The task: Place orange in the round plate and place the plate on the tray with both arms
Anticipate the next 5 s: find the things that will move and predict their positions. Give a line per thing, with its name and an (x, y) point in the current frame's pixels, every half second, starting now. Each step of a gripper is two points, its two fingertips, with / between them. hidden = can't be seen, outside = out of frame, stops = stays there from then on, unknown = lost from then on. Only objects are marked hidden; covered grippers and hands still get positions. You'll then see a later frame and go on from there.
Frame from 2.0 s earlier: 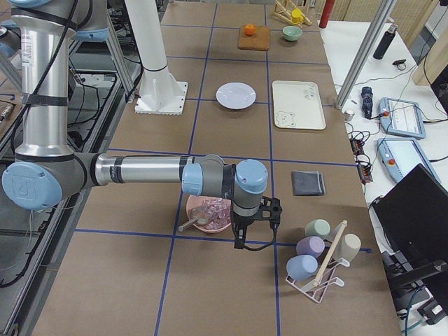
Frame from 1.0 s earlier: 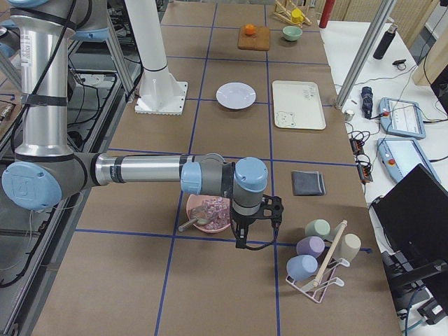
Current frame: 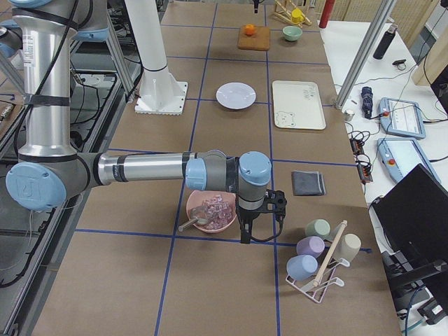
orange: (250, 29) (250, 29) (250, 29) (250, 29) (252, 32) (255, 38) (250, 57) (244, 80) hidden hidden hidden
robot's left gripper: (256, 7)/(255, 14) (254, 19)/(254, 25) (252, 24)/(251, 30) (250, 27)/(249, 34) (249, 30)/(248, 35) (255, 35)/(256, 40) (243, 64)/(247, 70) (241, 82)/(245, 88) (237, 92)/(240, 98) (235, 86)/(240, 94) (250, 61)/(255, 67)
robot's right gripper: (245, 215)/(244, 240) (247, 213)/(246, 237) (248, 212)/(247, 236) (248, 211)/(248, 235) (250, 210)/(250, 234) (249, 207)/(249, 231) (260, 180)/(259, 202) (266, 142)/(265, 162) (263, 129)/(261, 148) (260, 120)/(259, 139) (250, 108)/(248, 125)

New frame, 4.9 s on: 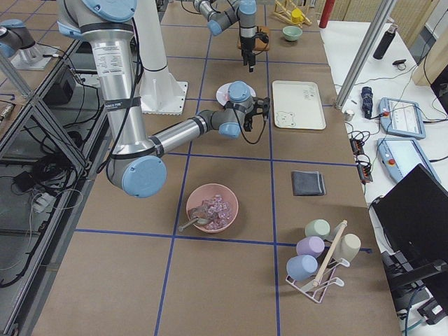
orange: hidden hidden hidden hidden hidden hidden (240, 92) (248, 86) (256, 80) (269, 79) (293, 88)
round white plate: (236, 95) (236, 95) (236, 95) (236, 95) (236, 95) (236, 93) (238, 91) (245, 86) (253, 80) (266, 80) (289, 90)
robot's left gripper: (246, 67)/(250, 74) (267, 36)/(271, 43) (275, 25)/(278, 33) (274, 23)/(277, 31) stops
robot's right gripper: (253, 111)/(251, 128) (244, 100)/(241, 116) (241, 95)/(237, 111) (243, 93)/(238, 109) (242, 94)/(238, 109) (239, 93)/(235, 108) (238, 90)/(233, 105) (238, 90)/(235, 98) (243, 86)/(243, 87) (265, 84)/(264, 85) (289, 92)/(288, 93)

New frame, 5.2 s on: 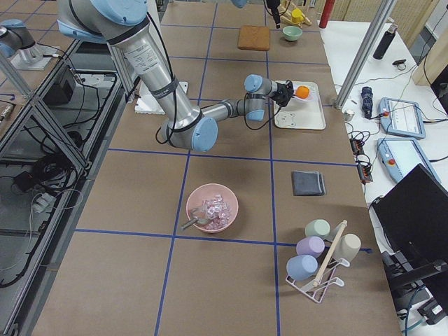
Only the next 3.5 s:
orange: (302, 92) (304, 98) stops
round white plate: (298, 94) (301, 100) (300, 102) stops
robot's left gripper: (275, 21)/(278, 29) (275, 21)/(277, 29) (274, 21)/(277, 29) (274, 20)/(276, 28) (266, 12)/(265, 20) outside/(254, 4) outside/(248, 1) outside/(249, 1)
robot's right gripper: (294, 96)/(293, 97) (296, 102)/(296, 103) (295, 113)/(291, 123) (288, 125)/(285, 140) (270, 167)/(272, 185) (250, 208)/(252, 232) (240, 218)/(241, 244) (237, 223)/(236, 248)

